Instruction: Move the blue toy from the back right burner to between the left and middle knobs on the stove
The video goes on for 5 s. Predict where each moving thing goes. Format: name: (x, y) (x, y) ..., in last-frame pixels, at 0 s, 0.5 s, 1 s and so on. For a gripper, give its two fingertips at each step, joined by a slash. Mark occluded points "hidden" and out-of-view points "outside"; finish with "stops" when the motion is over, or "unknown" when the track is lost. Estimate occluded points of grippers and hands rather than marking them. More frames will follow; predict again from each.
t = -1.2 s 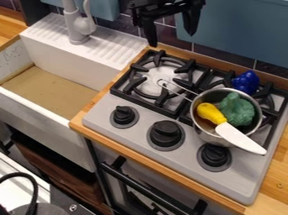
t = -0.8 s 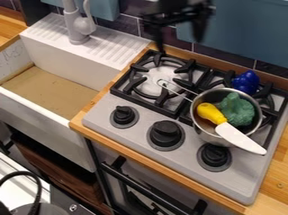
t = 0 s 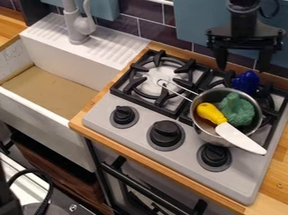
blue toy grapes: (246, 83) (246, 83) (247, 84) (248, 82) (246, 72) (244, 62) (242, 53) (197, 41) (152, 30) (128, 60) (119, 81)
black robot gripper: (222, 69)/(261, 72) (232, 80)/(270, 84) (230, 86)/(266, 91) (229, 89)/(262, 93) (229, 78)/(259, 80) (230, 67)/(255, 67) (231, 56)/(252, 54) (185, 43)/(206, 40) (139, 31)/(160, 26) (116, 61)/(136, 57) (106, 82)/(126, 79)

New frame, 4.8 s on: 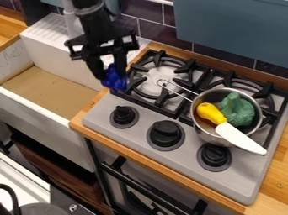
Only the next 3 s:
blue toy grapes: (114, 78) (125, 86) (136, 93) (144, 100) (142, 106) (142, 110) (140, 116)
black robot gripper: (102, 79)/(122, 75) (112, 87)/(132, 84) (123, 95)/(143, 92) (131, 103)/(151, 100) (126, 110)/(150, 106) (116, 107)/(152, 104) (117, 83)/(154, 75)

